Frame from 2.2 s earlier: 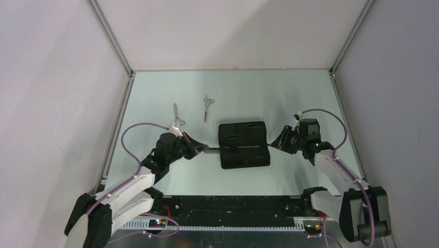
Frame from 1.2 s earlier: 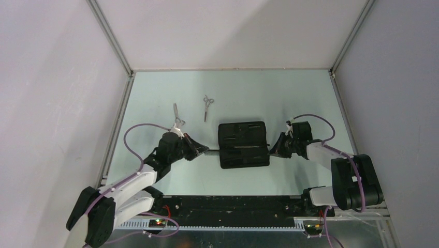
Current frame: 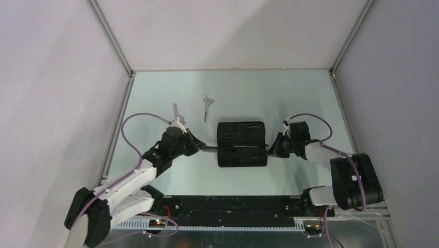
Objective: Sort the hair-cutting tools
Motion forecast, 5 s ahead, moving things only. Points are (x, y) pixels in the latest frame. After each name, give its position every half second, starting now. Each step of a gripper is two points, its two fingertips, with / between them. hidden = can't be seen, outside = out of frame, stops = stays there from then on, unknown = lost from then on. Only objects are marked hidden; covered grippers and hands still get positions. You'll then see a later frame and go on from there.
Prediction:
black comb: (220, 149) (221, 149) (226, 150) (231, 151) (237, 150) (241, 150) stops
robot's left gripper: (205, 144)/(205, 144) (205, 144)/(205, 144) (210, 144)/(210, 144) (217, 146)/(217, 146) (223, 146)/(223, 146) (228, 145)/(228, 145) (224, 147)/(230, 146) (208, 141)/(222, 139) (210, 148)/(224, 146) (215, 151)/(225, 150) (218, 151)/(224, 150)
robot's right gripper: (266, 153)/(266, 153) (266, 153)/(266, 153) (266, 154)/(266, 154) (266, 154)/(266, 154) (266, 154)/(266, 154) (266, 154)/(266, 154) (265, 154)/(265, 154) (265, 153)/(269, 154) (262, 143)/(268, 144) (259, 150)/(265, 151) (260, 150)/(263, 150)

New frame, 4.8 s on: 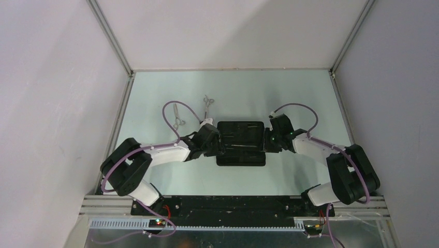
robot's right gripper: (260, 150)/(264, 150) (256, 150)/(260, 149) (258, 149)/(262, 148) (265, 148)/(265, 148) (264, 147)/(266, 146) (245, 144)/(256, 142) (237, 146)/(249, 142) (241, 148)/(254, 144) (244, 147)/(256, 142) (234, 157)/(244, 149) (233, 155)/(244, 148)

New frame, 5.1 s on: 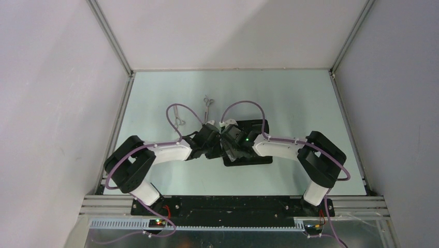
silver scissors: (178, 118) (178, 118) (178, 118) (178, 118) (178, 118) hidden (178, 118) (178, 118) (178, 118) (182, 123) (196, 146)
robot's left gripper: (224, 155)/(224, 155) (225, 156)/(225, 156) (225, 157)/(225, 157) (226, 158)/(226, 158) (224, 163)/(227, 162) (192, 133)/(206, 128) (167, 113)/(179, 107) (173, 114)/(178, 112) (175, 117)/(180, 115) (185, 124)/(187, 124) (199, 151)/(200, 151)
robot's right gripper: (233, 154)/(244, 148) (237, 155)/(248, 148) (231, 154)/(234, 154) (233, 158)/(236, 158) (259, 135)/(270, 138) (271, 133)/(285, 135) (274, 134)/(289, 136) stops

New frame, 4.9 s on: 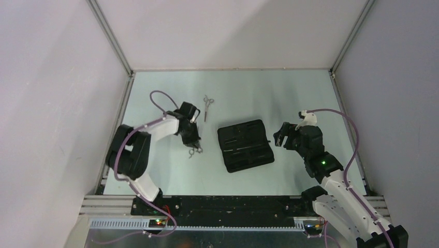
silver scissors: (195, 145) (199, 157) (199, 158) (199, 158) (199, 158) (202, 158) (203, 158) (202, 158) (202, 157) (203, 154) (206, 142)
robot's left gripper: (198, 147)/(199, 146) (194, 152)/(205, 149) (191, 139)/(202, 138) (194, 139)/(204, 140) (201, 143)/(205, 143) (205, 142)/(205, 142) (199, 145)/(212, 145) (200, 154)/(209, 154) (205, 153)/(206, 153) (203, 148)/(203, 148) (203, 137)/(203, 137)
robot's right gripper: (275, 134)/(290, 136) (274, 134)/(289, 135) (276, 139)/(290, 140) (277, 143)/(290, 145) (276, 147)/(289, 150) (274, 150)/(286, 154) (269, 151)/(281, 154) (264, 152)/(276, 155) (263, 152)/(274, 155) (244, 157)/(255, 156) (223, 156)/(233, 151)

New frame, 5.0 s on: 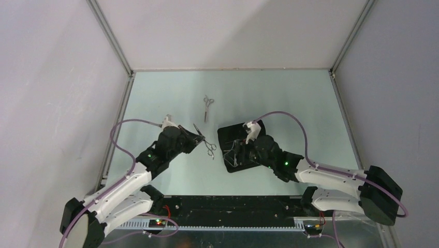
black zip tool case: (246, 146) (246, 146) (246, 146) (246, 146) (246, 146) (246, 146) (236, 151) (226, 156) stops
black comb: hidden hidden hidden (246, 151) (246, 151) (246, 151) (237, 156) (226, 161) stops
silver scissors: (206, 142) (213, 138) (214, 136) (258, 127) (269, 130) (267, 134) (257, 140) (250, 148) (251, 144) (252, 147) (249, 150)
robot's left gripper: (203, 137)/(203, 137) (208, 133)/(208, 133) (210, 133)/(210, 132) (204, 134)/(215, 124) (218, 149)/(228, 146) (222, 157)/(227, 157) (217, 162)/(217, 162) (193, 161)/(200, 160) (195, 145)/(205, 143) (200, 146)/(200, 145) (201, 146)/(201, 146)
robot's right gripper: (224, 156)/(234, 151) (215, 150)/(223, 144) (221, 142)/(221, 142) (261, 129)/(261, 129) (275, 137)/(275, 137) (273, 140)/(273, 140) (265, 145)/(265, 145) (256, 152)/(256, 152) stops

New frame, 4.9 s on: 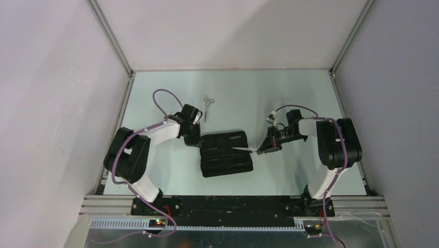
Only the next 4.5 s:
silver scissors: (249, 150) (249, 147) (249, 147) (249, 146) (249, 146) (247, 145) (248, 143) stops
robot's right gripper: (258, 151)/(258, 151) (259, 149)/(259, 149) (261, 151)/(261, 151) (262, 147)/(262, 147) (258, 147)/(258, 147) (254, 145)/(254, 145) (255, 142)/(257, 143) (262, 139)/(269, 139) (259, 138)/(264, 137) (255, 138)/(260, 137)

